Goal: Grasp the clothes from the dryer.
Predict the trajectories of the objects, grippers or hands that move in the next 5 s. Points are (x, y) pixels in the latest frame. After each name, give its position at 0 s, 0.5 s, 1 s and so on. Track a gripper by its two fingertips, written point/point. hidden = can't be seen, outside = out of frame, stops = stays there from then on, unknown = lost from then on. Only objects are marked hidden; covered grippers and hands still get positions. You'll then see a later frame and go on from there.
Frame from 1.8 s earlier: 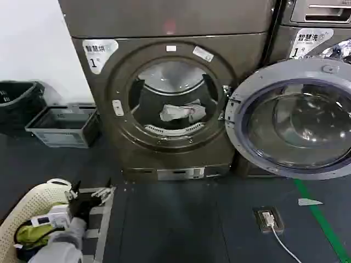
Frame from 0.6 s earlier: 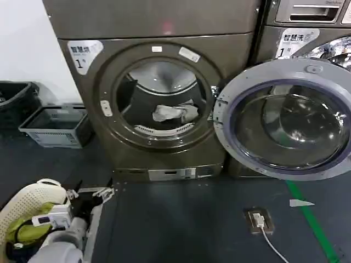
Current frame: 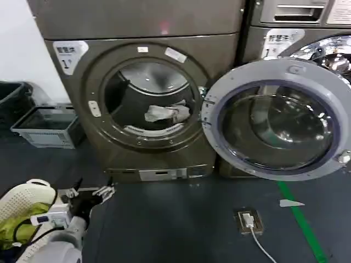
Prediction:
light grey cloth: (167, 113) (162, 113) (151, 113) (152, 113) (153, 117) (152, 122) (152, 126) (151, 131) (151, 136) (149, 142) (146, 148)

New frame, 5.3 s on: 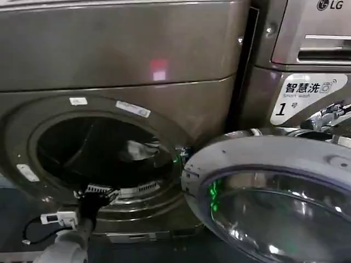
light grey cloth: (144, 151) (142, 159) (142, 164) (142, 164) (142, 164) (142, 164) (142, 164) (142, 164) (142, 164) (144, 165) (147, 165)
black two-finger gripper: (88, 180)/(117, 180) (88, 180)/(117, 180) (90, 178)/(119, 178) (101, 169)/(127, 168) (113, 155)/(135, 156) (115, 147)/(136, 149) (114, 143)/(134, 145) (108, 151)/(127, 152) (109, 162)/(129, 161) (115, 165)/(132, 164) (122, 166)/(134, 165)

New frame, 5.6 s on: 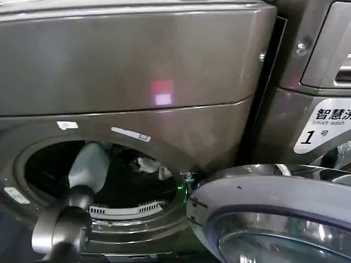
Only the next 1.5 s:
black two-finger gripper: (131, 167)/(138, 167) (128, 156)/(133, 156) (121, 134)/(126, 134) (122, 123)/(126, 124)

